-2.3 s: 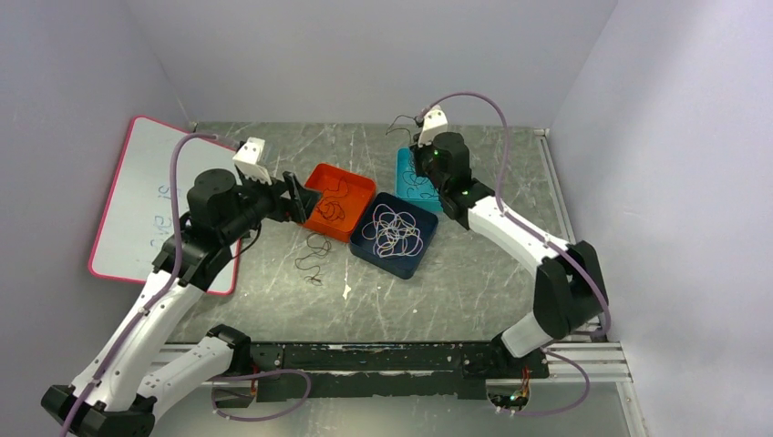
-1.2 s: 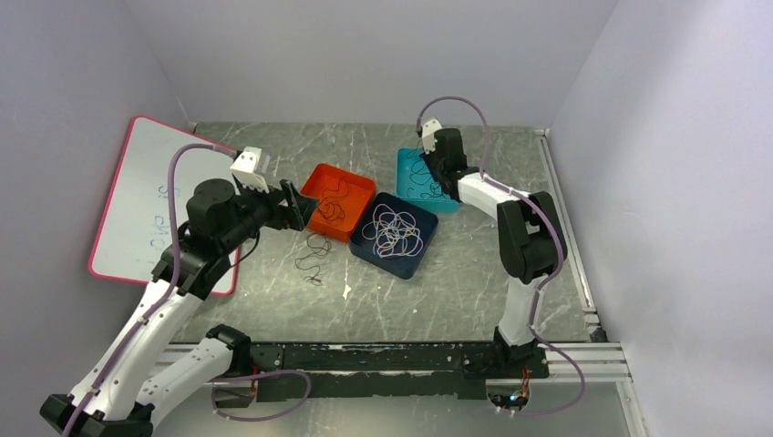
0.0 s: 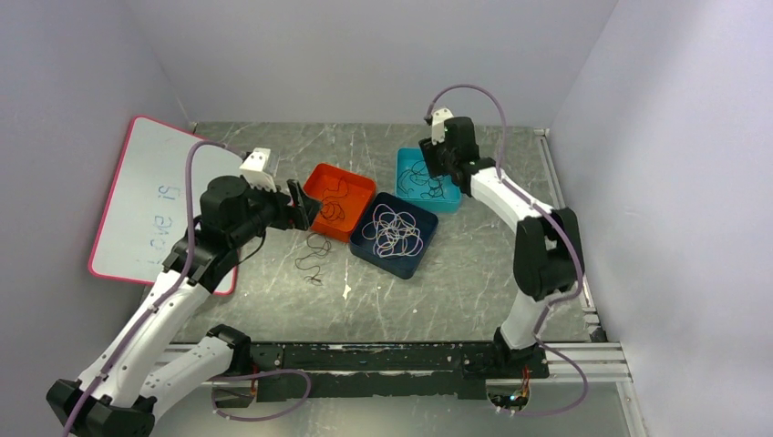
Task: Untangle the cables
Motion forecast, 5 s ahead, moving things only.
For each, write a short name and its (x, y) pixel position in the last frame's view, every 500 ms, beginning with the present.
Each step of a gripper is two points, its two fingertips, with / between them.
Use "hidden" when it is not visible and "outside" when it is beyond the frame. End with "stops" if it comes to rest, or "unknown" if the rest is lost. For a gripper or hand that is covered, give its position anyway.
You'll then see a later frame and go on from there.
robot's left gripper: (291, 197)/(321, 203) (292, 199)/(322, 203) (293, 199)/(323, 203) (295, 199)/(325, 202) (295, 219)/(319, 217) (310, 256)/(329, 251) (306, 267)/(329, 259) (306, 269)/(327, 262) (310, 266)/(315, 264) (308, 254)/(309, 254) (283, 267)/(309, 258)
robot's right gripper: (430, 164)/(447, 157) (432, 158)/(452, 158) (434, 150)/(456, 151) (436, 161)/(458, 162) (405, 170)/(427, 168) (396, 203)/(419, 199) (405, 208)/(428, 206) (405, 208)/(428, 205) (404, 209)/(427, 206) (397, 214)/(419, 209) (367, 230)/(387, 220)

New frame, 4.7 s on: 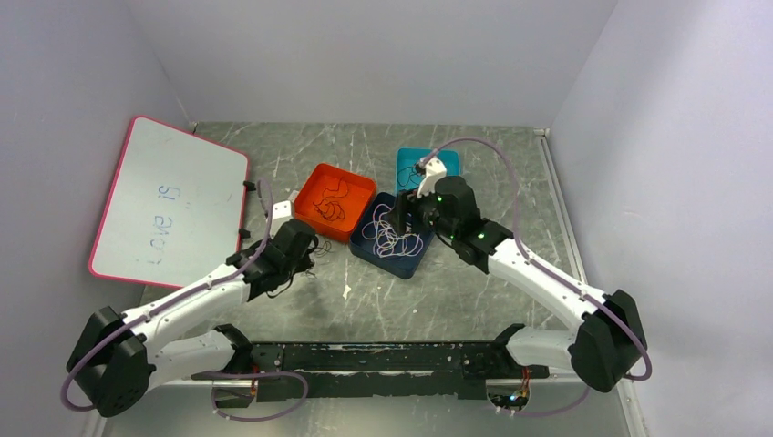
thin black cable: (313, 254) (312, 254) (312, 254) (311, 252) (297, 234) (315, 213) (333, 196) (341, 197) (340, 195) (336, 187) (335, 179)
robot's left gripper: (298, 256)/(306, 254) (279, 267)/(304, 252) (294, 261)/(309, 249) (301, 257)/(303, 255) (292, 217)/(293, 216) (302, 179)/(302, 179) (334, 195)/(335, 196) (345, 201)/(345, 202) (344, 200)/(345, 201) (332, 178)/(332, 179) (320, 163)/(321, 164)
robot's right gripper: (385, 216)/(406, 208) (366, 229)/(386, 218) (368, 226)/(389, 216) (370, 226)/(391, 216) (377, 220)/(398, 210) (370, 215)/(389, 197) (356, 220)/(368, 198) (348, 209)/(357, 196) (350, 202)/(355, 198) (379, 210)/(382, 209) (400, 219)/(405, 216)

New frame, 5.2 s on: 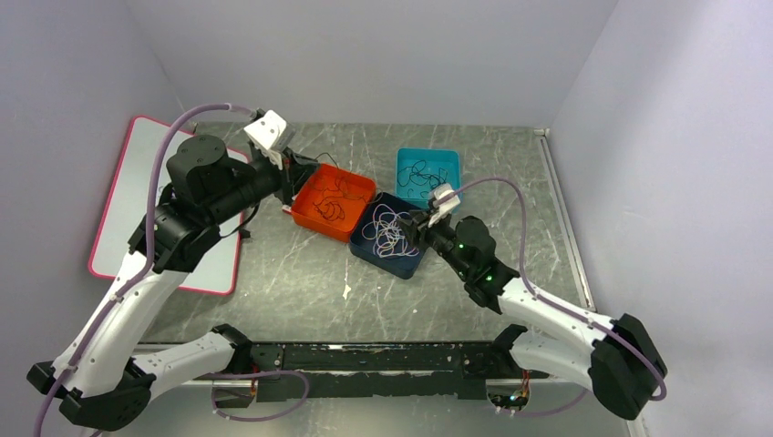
thin black cable: (335, 176) (335, 180) (338, 180) (342, 178) (355, 170) (393, 157) (412, 162) (423, 173) stops
robot's left gripper: (319, 162)/(320, 163) (327, 166)/(327, 166) (331, 167)/(331, 168) (334, 169)/(335, 170) (333, 175)/(343, 184) (323, 175)/(344, 190) (322, 196)/(346, 210) (316, 212)/(341, 224) stops
robot's right gripper: (397, 218)/(409, 211) (371, 218)/(381, 198) (357, 215)/(366, 197) (355, 203)/(357, 199) (372, 187)/(372, 186) (394, 165)/(394, 165) (425, 157)/(425, 157) (422, 156)/(422, 156) (420, 173)/(420, 173) (420, 188)/(422, 188) (418, 175)/(435, 169)

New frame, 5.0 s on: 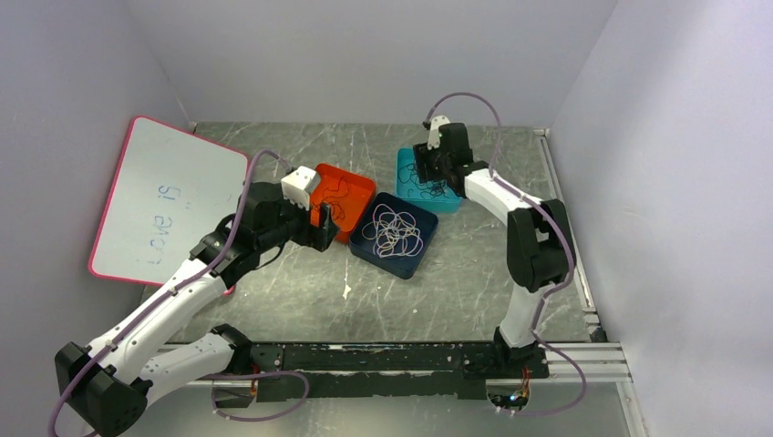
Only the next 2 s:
robot's left gripper: (311, 214)/(339, 228) (297, 204)/(329, 213) (262, 194)/(298, 196) (245, 215)/(280, 211) (243, 219)/(278, 211)
robot's right gripper: (418, 172)/(436, 166) (414, 162)/(442, 155) (440, 194)/(474, 193) (459, 207)/(492, 210) (461, 214)/(494, 223)

